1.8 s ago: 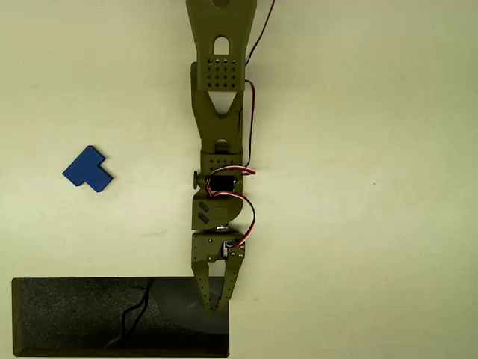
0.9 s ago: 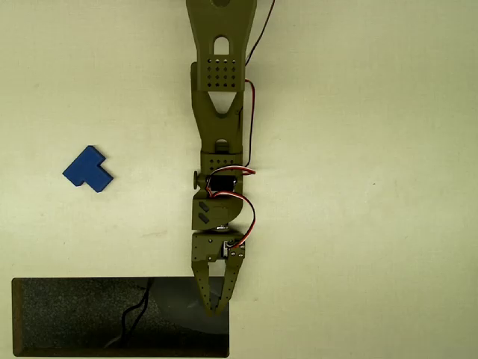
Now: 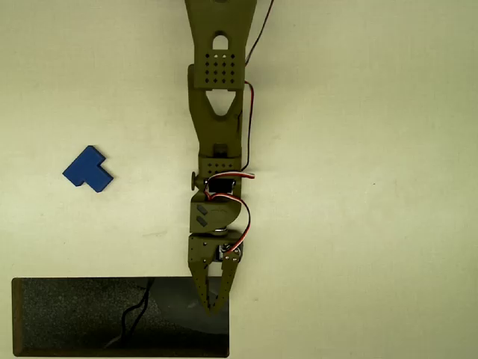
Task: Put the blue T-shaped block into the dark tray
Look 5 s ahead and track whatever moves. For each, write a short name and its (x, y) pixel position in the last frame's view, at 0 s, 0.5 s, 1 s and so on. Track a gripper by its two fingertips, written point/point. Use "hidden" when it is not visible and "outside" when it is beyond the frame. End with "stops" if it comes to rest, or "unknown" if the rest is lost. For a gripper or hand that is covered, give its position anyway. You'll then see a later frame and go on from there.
blue T-shaped block: (89, 169) (89, 169) (89, 169) (89, 169) (90, 173) (101, 194) (112, 224) (115, 237) (115, 237) (118, 237) (142, 239)
olive green gripper: (207, 311)/(213, 311) (177, 240)/(183, 241) (147, 170)/(153, 172) (116, 99)/(122, 102) (92, 133)/(98, 136) (91, 174)/(97, 177) (113, 200)/(119, 202) (94, 205)/(100, 207) (49, 212)/(56, 214) (63, 241)/(71, 242) (101, 258)/(108, 258)

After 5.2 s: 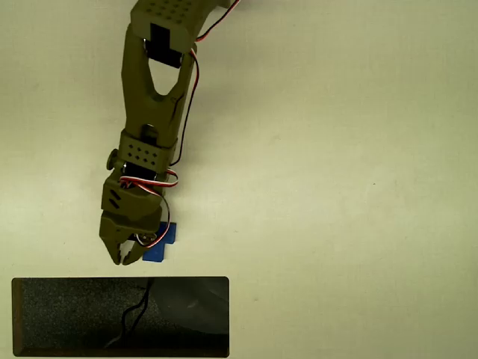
blue T-shaped block: (155, 239) (157, 239) (157, 239) (157, 239) (157, 252) (156, 266) (156, 274) hidden hidden hidden hidden
olive green gripper: (117, 264)/(124, 265) (94, 305)/(102, 306) (158, 175)/(164, 177) (151, 209)/(158, 210) (150, 226)/(157, 227) (150, 243)/(156, 244) (157, 267)/(164, 267) (176, 299)/(183, 300) (200, 316)/(207, 316) (219, 315)/(225, 315) (218, 316)/(224, 316)

